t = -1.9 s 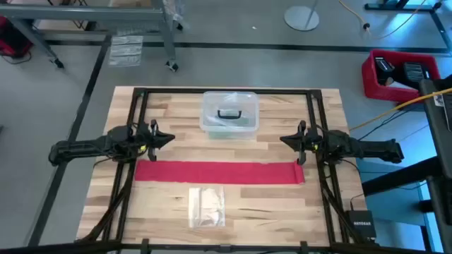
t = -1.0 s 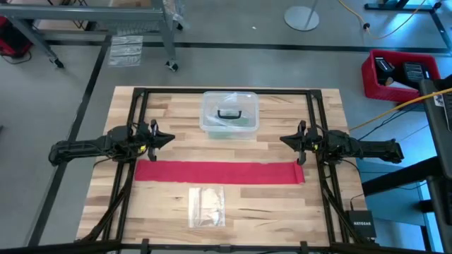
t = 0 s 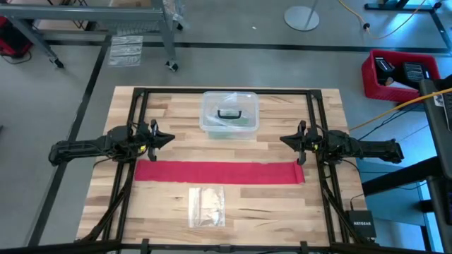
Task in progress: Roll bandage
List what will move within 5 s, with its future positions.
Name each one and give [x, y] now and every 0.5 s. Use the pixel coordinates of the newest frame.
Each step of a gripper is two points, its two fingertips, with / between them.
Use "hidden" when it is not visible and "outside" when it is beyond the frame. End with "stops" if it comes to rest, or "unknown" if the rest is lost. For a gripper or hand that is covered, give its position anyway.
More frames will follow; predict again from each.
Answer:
red bandage: [220, 172] [220, 172] [220, 172] [220, 172] [220, 172] [219, 172] [216, 172] [213, 173] stops
robot's left gripper: [176, 138]/[176, 138] [166, 126]/[166, 126] [189, 125]/[189, 125] [242, 148]/[242, 148] [248, 175]/[248, 176] [239, 177]/[239, 177] [225, 180]/[225, 180] [239, 173]/[239, 174] [256, 161]/[256, 161] [258, 168]/[258, 169] [258, 168]/[258, 168]
robot's right gripper: [280, 139]/[280, 139] [280, 139]/[280, 138] [281, 137]/[281, 136] [280, 139]/[280, 138] [280, 144]/[280, 143] [280, 143]/[280, 142] [278, 144]/[278, 143] [275, 145]/[275, 144] [283, 154]/[283, 153] [295, 171]/[296, 171] [284, 173]/[284, 172]

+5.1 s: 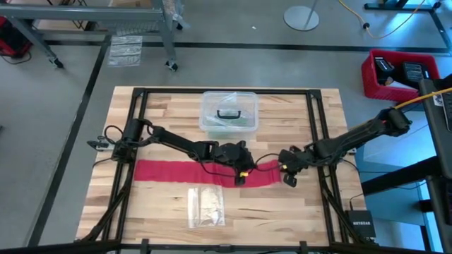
robot's left gripper: [258, 166]/[258, 167] [264, 161]/[265, 168] [262, 158]/[264, 164] [264, 158]/[265, 165] [264, 165]/[264, 171] stops
robot's right gripper: [281, 171]/[281, 171] [274, 168]/[274, 167] [273, 166]/[273, 166] [269, 167]/[269, 166] [270, 167]/[270, 166] [280, 176]/[280, 175] [283, 188]/[283, 188] [279, 187]/[279, 187] stops

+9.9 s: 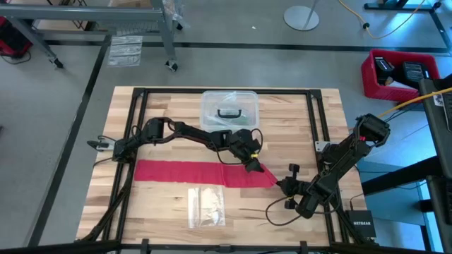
red bandage: [206, 173] [206, 173] [207, 173] [211, 170] [219, 157] [225, 148] [227, 149] stops
robot's left gripper: [262, 171]/[263, 175] [263, 169]/[265, 173] [264, 176]/[263, 177] [266, 166]/[266, 167] [259, 138]/[259, 139] [257, 118]/[257, 119] [258, 122]/[258, 123] [258, 125]/[258, 126] stops
robot's right gripper: [275, 182]/[275, 182] [276, 183]/[276, 182] [276, 188]/[276, 188] [288, 189]/[288, 188] [284, 163]/[285, 159] [294, 123]/[298, 112] [285, 123]/[288, 112] [283, 125]/[285, 114] [280, 131]/[281, 120] [276, 133]/[278, 122] [274, 133]/[276, 122]

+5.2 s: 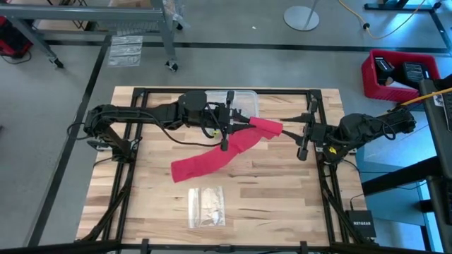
red bandage: [228, 150] [229, 150] [230, 147] [231, 145] [232, 143] [237, 141] [247, 135] [258, 128] stops
robot's left gripper: [258, 126]/[258, 127] [258, 124]/[258, 129] [257, 115]/[257, 124] [251, 104]/[252, 115] [242, 109]/[243, 121] [248, 129]/[247, 130] [249, 143]/[249, 143] [251, 150]/[251, 150] [252, 149]/[252, 150] [250, 138]/[249, 149] [236, 124]/[236, 135]
robot's right gripper: [274, 130]/[276, 121] [277, 121]/[277, 120] [280, 115]/[280, 114] [281, 114]/[281, 113] [283, 109]/[284, 108] [284, 108]/[284, 108] [294, 95]/[294, 95] [305, 84]/[306, 84] stops

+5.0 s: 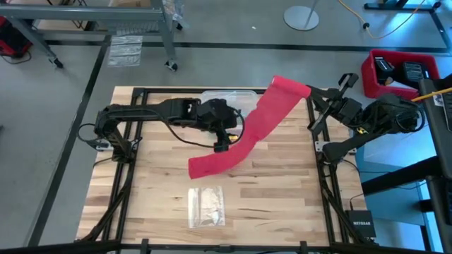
red bandage: [258, 128] [258, 128] [258, 128] [258, 126] [259, 125] [265, 115] [263, 121] [263, 120] [257, 133] [242, 151] [236, 154]
robot's left gripper: [236, 124]/[236, 135] [230, 152]/[231, 163] [242, 157]/[245, 166] [241, 153]/[246, 161] [238, 156]/[238, 157] [221, 167]/[221, 168] [230, 171]/[233, 178] [219, 165]/[222, 173] [226, 134]/[228, 144] [234, 122]/[234, 133] [231, 130]/[230, 142]
robot's right gripper: [304, 87]/[304, 87] [304, 87]/[304, 86] [304, 85]/[304, 85] [303, 86]/[303, 86] [302, 86]/[303, 86] [315, 74]/[316, 73] [311, 76]/[312, 76] [310, 77]/[311, 77] [300, 91]/[301, 90] [270, 132]/[270, 132] [261, 131]/[261, 131]

